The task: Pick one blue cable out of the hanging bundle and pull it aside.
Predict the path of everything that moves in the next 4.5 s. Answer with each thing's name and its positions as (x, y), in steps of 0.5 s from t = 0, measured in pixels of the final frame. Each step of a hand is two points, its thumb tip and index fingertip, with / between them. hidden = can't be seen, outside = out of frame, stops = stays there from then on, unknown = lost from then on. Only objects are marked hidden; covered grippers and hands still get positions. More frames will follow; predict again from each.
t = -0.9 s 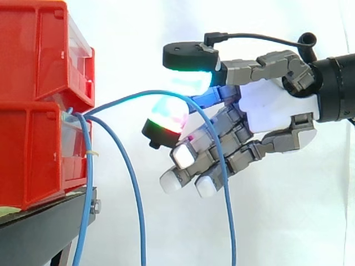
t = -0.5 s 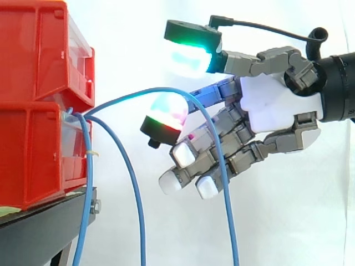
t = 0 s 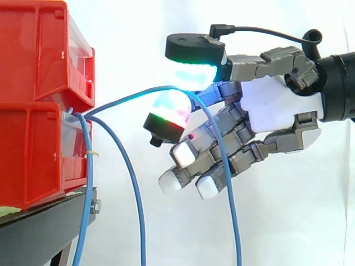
blue cable: (210, 117) (209, 116) (212, 130) (211, 144) (205, 151) (199, 156) (188, 181) (187, 185) stops
five-fingered robot hand: (182, 80)/(174, 100) (182, 81)/(175, 100) (189, 104)/(184, 121) (195, 126)/(191, 144) (195, 136)/(189, 154) (197, 146)/(189, 163) (213, 190)/(204, 206) (217, 196)/(207, 212) stops

